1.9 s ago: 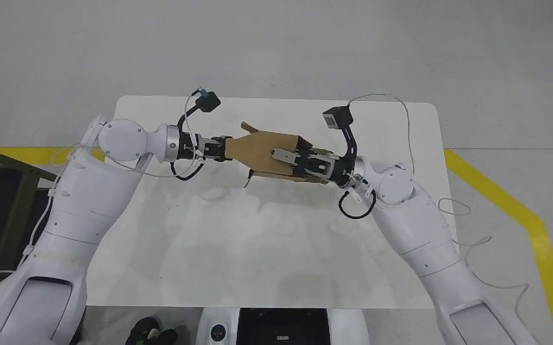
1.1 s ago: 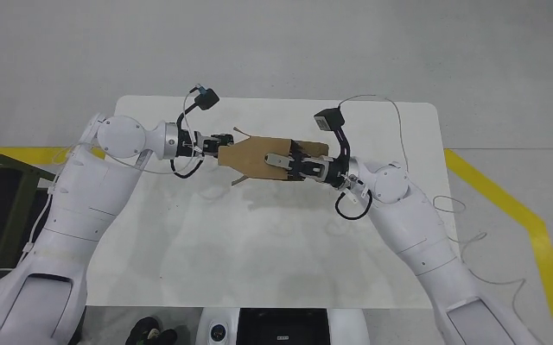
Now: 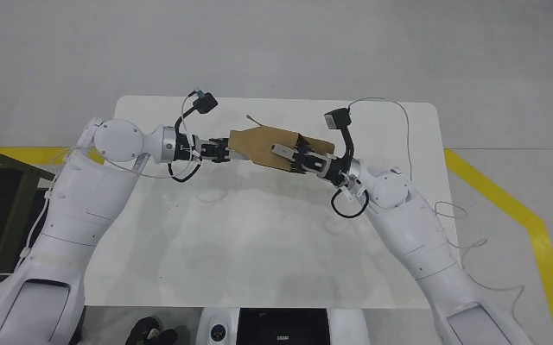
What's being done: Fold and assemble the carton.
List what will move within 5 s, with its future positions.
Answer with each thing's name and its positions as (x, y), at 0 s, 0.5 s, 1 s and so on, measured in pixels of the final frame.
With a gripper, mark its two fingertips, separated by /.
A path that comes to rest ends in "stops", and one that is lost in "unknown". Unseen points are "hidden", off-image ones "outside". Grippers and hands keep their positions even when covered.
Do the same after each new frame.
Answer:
brown cardboard carton: (276, 147) (272, 150) (277, 159) (272, 176) (273, 173) (273, 167) (274, 165) (279, 161) (285, 158) (282, 161) (280, 162)
robot's left gripper: (230, 151)/(250, 156) (232, 152)/(251, 158) (228, 150)/(246, 154) (223, 144)/(242, 145) (225, 149)/(245, 153) (229, 155)/(249, 161) (228, 153)/(247, 157) (216, 135)/(232, 135) (219, 143)/(242, 153) (220, 145)/(244, 153) (224, 149)/(247, 157)
robot's right gripper: (272, 146)/(272, 146) (266, 149)/(266, 149) (270, 154)/(270, 154) (265, 180)/(265, 180) (270, 168)/(269, 168) (265, 165)/(265, 165) (268, 163)/(267, 163) (283, 157)/(283, 157) (281, 154)/(281, 153) (271, 159)/(271, 159) (265, 159)/(264, 159)

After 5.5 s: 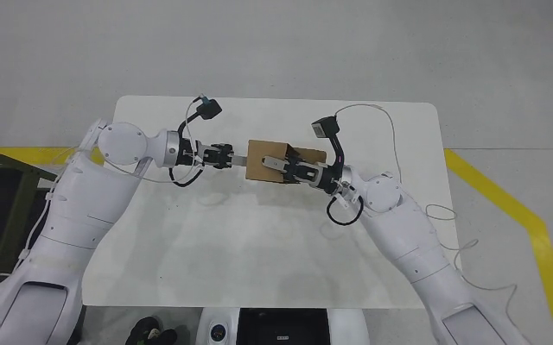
brown cardboard carton: (278, 162) (279, 162) (280, 163) (281, 163) (281, 164) (282, 164) (282, 167) (283, 169) (283, 172) (280, 176) (283, 178)
robot's left gripper: (231, 157)/(252, 163) (237, 159)/(256, 164) (239, 158)/(256, 161) (240, 159)/(253, 162) (246, 165)/(259, 167) (245, 164)/(258, 164) (250, 166)/(261, 163) (237, 150)/(249, 150) (226, 126)/(242, 158) (226, 139)/(239, 186) (243, 154)/(252, 202)
robot's right gripper: (263, 159)/(262, 159) (264, 159)/(264, 159) (267, 160)/(267, 160) (270, 161)/(269, 161) (270, 161)/(270, 160) (271, 161)/(270, 160) (269, 161)/(269, 161) (273, 160)/(273, 160) (269, 167)/(269, 167) (267, 167)/(270, 173) (271, 172)/(274, 176)

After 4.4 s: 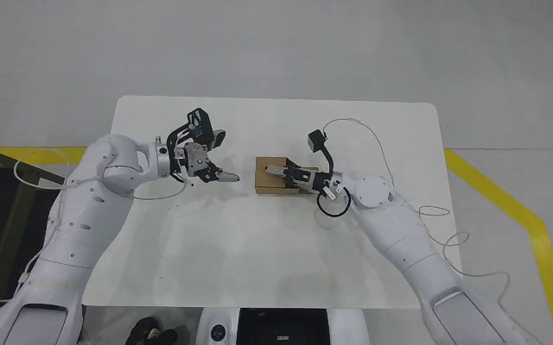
brown cardboard carton: (280, 176) (281, 178) (290, 180) (285, 179) (273, 179) (275, 180) (277, 181) (278, 182) (278, 182) stops
robot's left gripper: (223, 135)/(237, 182) (240, 150)/(249, 198) (250, 152)/(257, 201) (249, 150)/(257, 198) (245, 148)/(255, 197) (249, 155)/(258, 205) (254, 154)/(262, 203) (254, 153)/(262, 202) (259, 151)/(266, 201) (265, 155)/(270, 205) (264, 156)/(270, 206)
robot's right gripper: (267, 167)/(269, 172) (269, 170)/(272, 174) (280, 177)/(283, 179) (274, 176)/(276, 178) (262, 173)/(264, 176) (264, 177)/(269, 180) (276, 180)/(282, 183) (291, 177)/(294, 177) (294, 178)/(294, 178) (293, 199)/(293, 199) (292, 196)/(292, 196)

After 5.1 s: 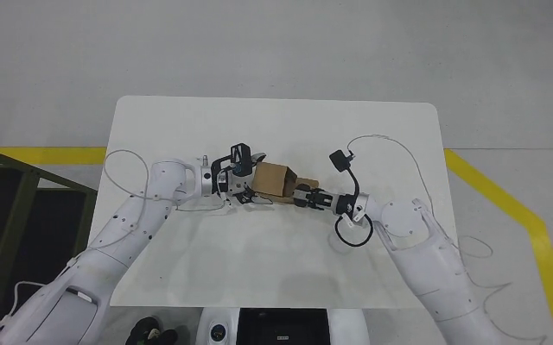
robot's right gripper: (292, 193)/(292, 193) (293, 205)/(293, 205) (291, 200)/(291, 200) (288, 190)/(288, 190) (281, 187)/(282, 187) (296, 187)/(296, 187) (295, 181)/(296, 181) (282, 184)/(283, 184) (277, 184)/(277, 184) (284, 184)/(284, 184) (311, 185)/(316, 187)

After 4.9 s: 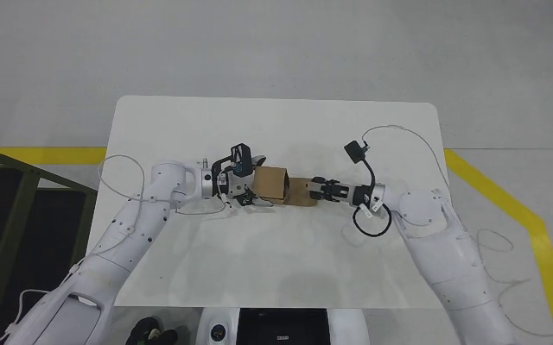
brown cardboard carton: (281, 187) (282, 187) (281, 187) (274, 185) (270, 184) stops
robot's right gripper: (305, 185)/(308, 186) (315, 188)/(323, 192) (301, 191)/(309, 195) (285, 182)/(293, 184) (284, 174)/(290, 177) (284, 176)/(287, 179) (284, 179)/(287, 181) (286, 182)/(290, 184) (284, 183)/(289, 184) (278, 182)/(282, 183) (282, 179)/(286, 180)

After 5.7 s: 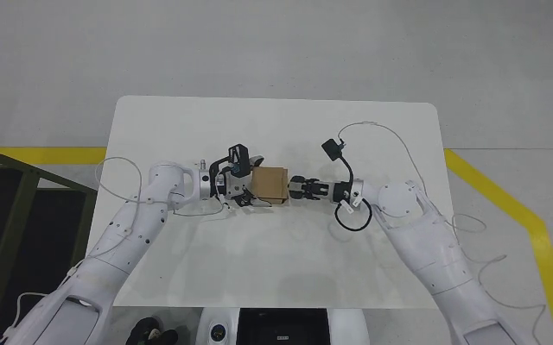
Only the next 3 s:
robot's left gripper: (262, 159)/(269, 208) (261, 159)/(269, 208) (255, 153)/(265, 200) (235, 131)/(250, 176) (207, 104)/(233, 140) (171, 82)/(205, 111) (156, 70)/(195, 97)
robot's right gripper: (287, 185)/(287, 185) (281, 184)/(281, 184) (286, 179)/(286, 179) (307, 165)/(312, 163) (350, 154)/(358, 129) (385, 138)/(418, 107) (384, 138)/(420, 105)

